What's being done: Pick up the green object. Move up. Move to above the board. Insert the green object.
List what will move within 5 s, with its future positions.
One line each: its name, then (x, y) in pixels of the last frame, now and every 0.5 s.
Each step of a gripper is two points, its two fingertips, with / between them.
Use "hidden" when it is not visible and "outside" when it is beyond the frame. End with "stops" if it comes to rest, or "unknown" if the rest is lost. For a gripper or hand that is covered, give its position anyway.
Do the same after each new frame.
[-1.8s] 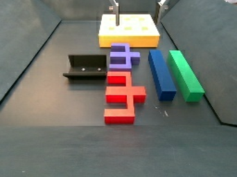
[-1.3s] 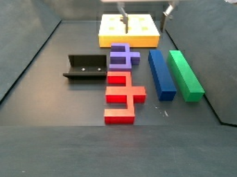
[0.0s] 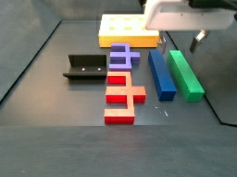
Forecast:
green rectangular bar: (184, 75) (184, 75) (184, 75) (184, 75) (184, 75) (184, 75) (185, 74) (185, 72) (186, 70) (186, 69) (187, 67)
gripper: (161, 51)/(190, 51) (165, 58)/(193, 56) (168, 62)/(195, 62) (170, 65)/(196, 64) (172, 68)/(198, 67) (171, 71)/(198, 70) (170, 71)/(197, 70) (178, 71)/(190, 71) (179, 71)/(191, 70) (179, 71)/(191, 70) (179, 60)/(191, 59)

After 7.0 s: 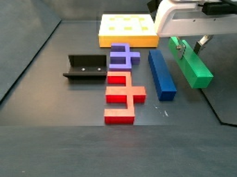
green rectangular bar: (189, 61) (200, 39) (210, 18) hidden hidden hidden hidden hidden (136, 1) (139, 4) (138, 11)
gripper: (180, 56)/(193, 56) (180, 56)/(193, 56) (190, 27)/(205, 26) outside outside outside outside outside outside outside (131, 9)/(140, 9)

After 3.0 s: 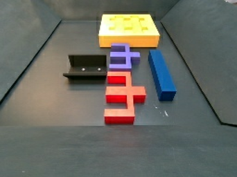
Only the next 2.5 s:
green rectangular bar: hidden hidden (136, 1) (139, 4) (138, 11) (137, 19)
gripper: outside outside outside outside (131, 9)/(140, 9) (130, 17)/(139, 17)

